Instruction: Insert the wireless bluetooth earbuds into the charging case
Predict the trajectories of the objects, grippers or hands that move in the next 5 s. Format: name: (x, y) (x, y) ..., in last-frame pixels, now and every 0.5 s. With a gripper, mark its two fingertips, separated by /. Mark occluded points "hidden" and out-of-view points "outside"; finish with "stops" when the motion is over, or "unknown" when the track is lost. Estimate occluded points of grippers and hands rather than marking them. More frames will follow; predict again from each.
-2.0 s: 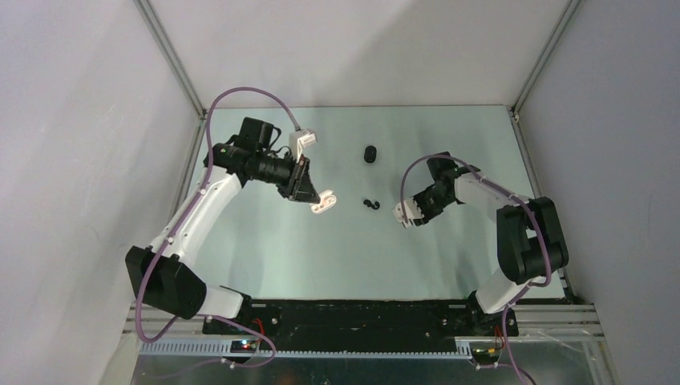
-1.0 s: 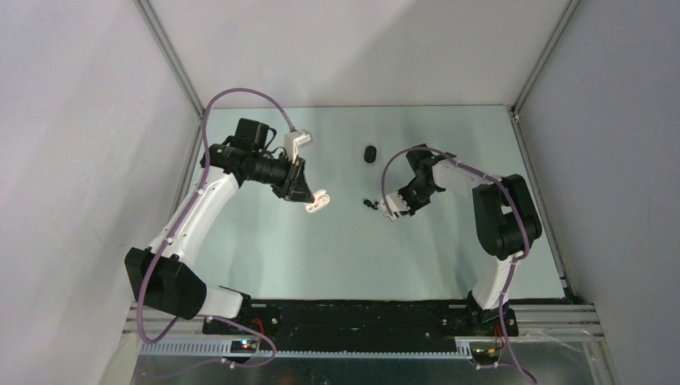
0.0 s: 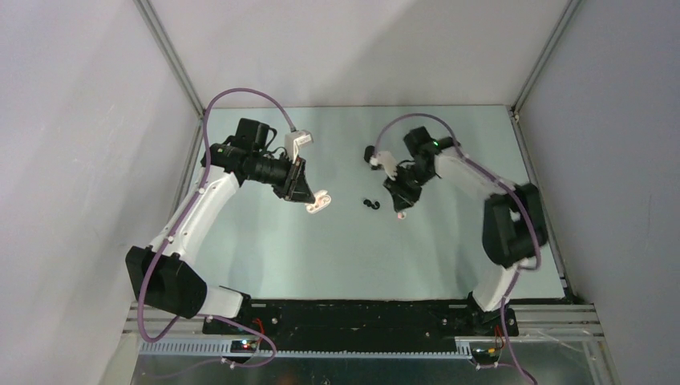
white earbud: (402, 216) hidden hidden (401, 216) (401, 216) (401, 216) (398, 215) (386, 220) hidden hidden hidden
robot's right gripper: (396, 210)/(397, 207) (405, 227)/(403, 218) (402, 220)/(400, 215) (400, 218)/(399, 211) (402, 217)/(408, 216) (399, 220)/(407, 221) (398, 212)/(403, 212) (382, 216)/(384, 215) (377, 204)/(379, 201) (381, 233)/(379, 226) (382, 231)/(380, 227)

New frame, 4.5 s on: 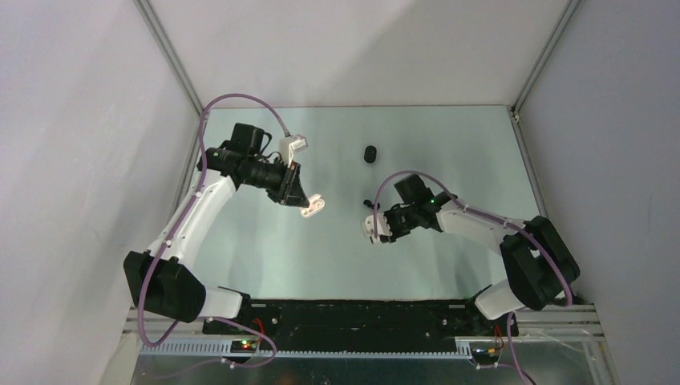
white charging case: (312, 205) (312, 205) (312, 205) (312, 205) (312, 205) (314, 203) (326, 188) (333, 187) hidden hidden hidden
robot's left gripper: (306, 202)/(308, 204) (305, 202)/(308, 203) (305, 202)/(308, 203) (305, 201)/(308, 203) (305, 201)/(307, 203) (305, 201)/(308, 203) (327, 183)/(329, 185) (348, 185)/(350, 186) stops
robot's right gripper: (381, 234)/(378, 227) (382, 231)/(380, 227) (384, 228)/(382, 223) (382, 223)/(381, 220) (380, 214)/(379, 211) (381, 206)/(381, 206) (364, 186)/(364, 186) (350, 203)/(350, 203) (346, 193)/(346, 193) stops

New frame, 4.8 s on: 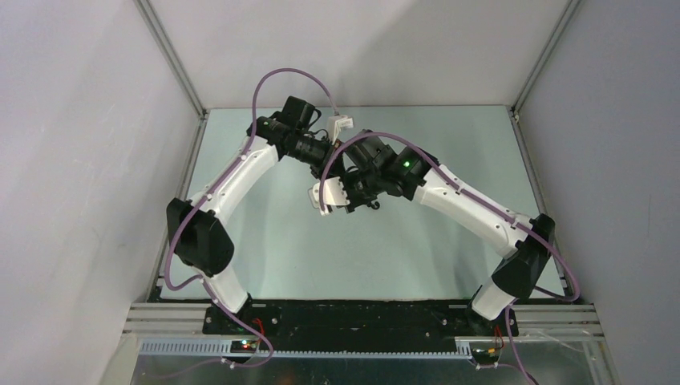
robot's right gripper: (346, 194)/(346, 194) (345, 194)/(345, 194) (346, 194)/(346, 194) (347, 192)/(347, 192) (349, 194)/(348, 189) (349, 193)/(347, 188) (348, 194)/(346, 188) (342, 195)/(339, 185) (354, 177)/(353, 156) (376, 182)/(383, 163) (362, 210)/(364, 194)

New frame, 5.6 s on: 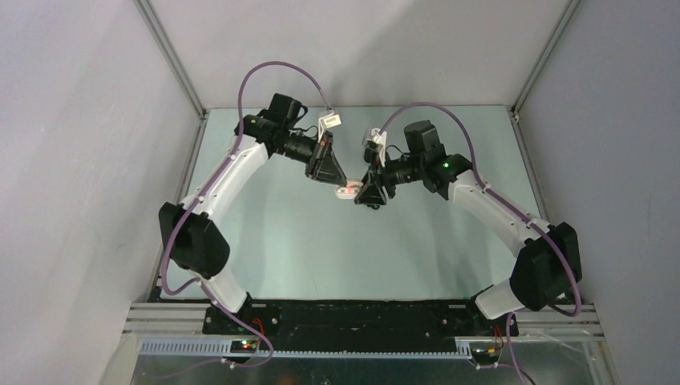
white charging case: (348, 189) (348, 183) (356, 175) (407, 194) (430, 200) stops
robot's left gripper: (347, 181)/(347, 183) (345, 177)/(346, 182) (338, 171)/(342, 182) (306, 182)/(326, 192) (303, 183)/(323, 194) (300, 173)/(323, 182) (346, 126)/(365, 129) (358, 133)/(377, 135) (363, 147)/(378, 147) (365, 154)/(376, 152) (368, 155)/(376, 154)
robot's right gripper: (354, 200)/(357, 189) (353, 190)/(354, 187) (363, 181)/(365, 179) (420, 202)/(424, 203) (431, 206)/(439, 208) (443, 185)/(458, 189) (441, 179)/(457, 182) (444, 180)/(458, 186) (450, 181)/(462, 188) (458, 178)/(470, 186) (461, 184)/(472, 194)

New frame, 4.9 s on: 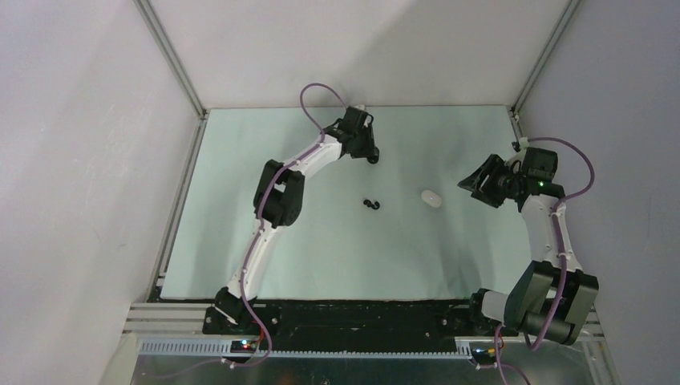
black charging case: (373, 155) (368, 157) (368, 157) (368, 157) (374, 162) (381, 170) (386, 188) (384, 201) stops
robot's left gripper: (369, 155)/(376, 154) (355, 179)/(360, 179) (320, 166)/(335, 167) (295, 168)/(312, 171) (293, 170)/(310, 174) (293, 169)/(309, 173) (296, 172)/(312, 174) (298, 175)/(314, 176) (292, 170)/(309, 174) (284, 179)/(302, 187) (283, 181)/(300, 190)
robot's right gripper: (460, 184)/(471, 193) (460, 183)/(470, 192) (412, 181)/(425, 179) (368, 156)/(384, 150) (362, 163)/(376, 157) (366, 159)/(374, 156) (385, 188)/(396, 189) (377, 201)/(391, 205) (391, 164)/(402, 162) (403, 201)/(392, 184) (395, 203)/(380, 188)

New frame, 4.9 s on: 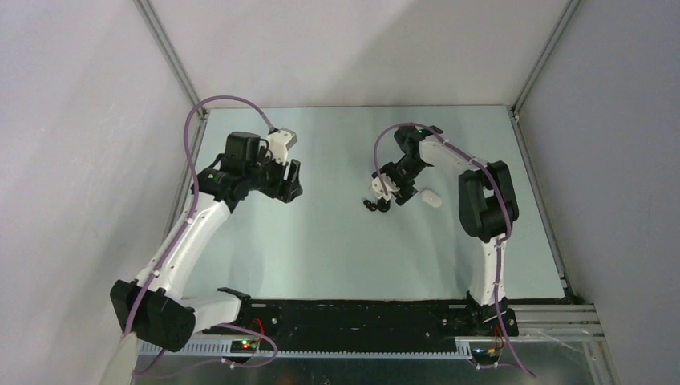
black charging case: (384, 202) (384, 204) (385, 208) (385, 202) (377, 178) (360, 153) (356, 149) (353, 157) (349, 170) stops
robot's left gripper: (284, 181)/(301, 190) (282, 181)/(300, 190) (285, 183)/(302, 191) (289, 182)/(306, 190) (322, 144)/(336, 150) (348, 144)/(356, 152) (354, 150)/(357, 152) (356, 156)/(358, 159) (343, 169)/(344, 175) stops
robot's right gripper: (396, 201)/(381, 186) (398, 207)/(384, 195) (395, 211)/(381, 201) (393, 211)/(383, 203) (380, 167)/(382, 152) (362, 157)/(367, 143) (357, 157)/(362, 143) (353, 175)/(363, 142) (360, 181)/(361, 158) (350, 174)/(351, 158) (353, 161)/(356, 149)

